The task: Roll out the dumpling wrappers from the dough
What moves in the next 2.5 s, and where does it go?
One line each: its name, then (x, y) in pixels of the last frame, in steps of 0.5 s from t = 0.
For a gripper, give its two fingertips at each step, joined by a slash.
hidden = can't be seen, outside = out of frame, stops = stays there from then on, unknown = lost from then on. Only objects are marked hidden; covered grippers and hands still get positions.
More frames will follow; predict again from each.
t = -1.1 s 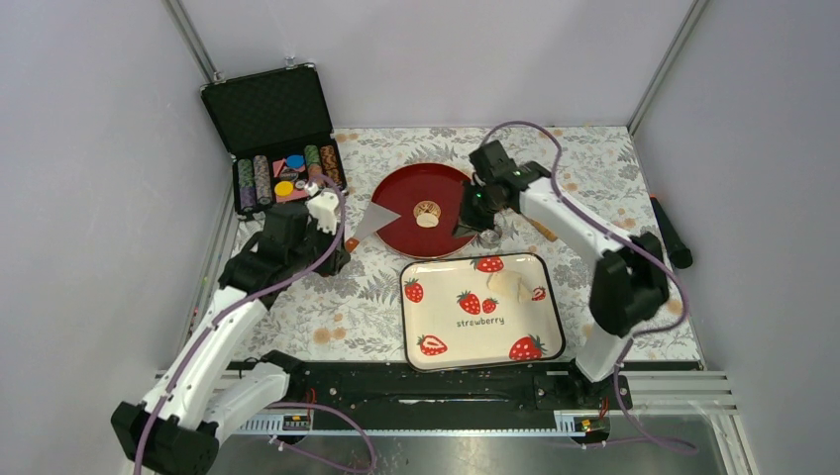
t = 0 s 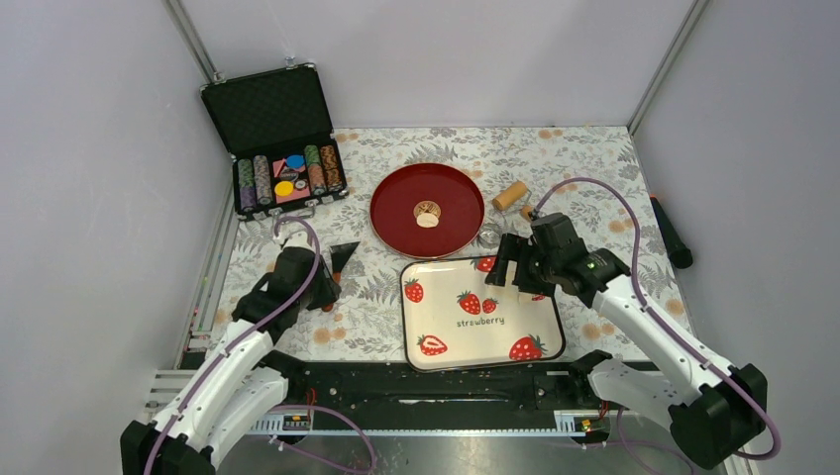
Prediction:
robot's left gripper: (329, 290)/(337, 287) (320, 291)/(347, 280) (318, 274)/(350, 261) (294, 243)/(330, 234) (285, 238)/(322, 231) (282, 227)/(320, 221)
robot's right gripper: (487, 279)/(519, 286) (493, 284)/(527, 291) (497, 282)/(533, 286) (527, 257)/(564, 260) (546, 228)/(582, 234) (555, 236)/(591, 243)

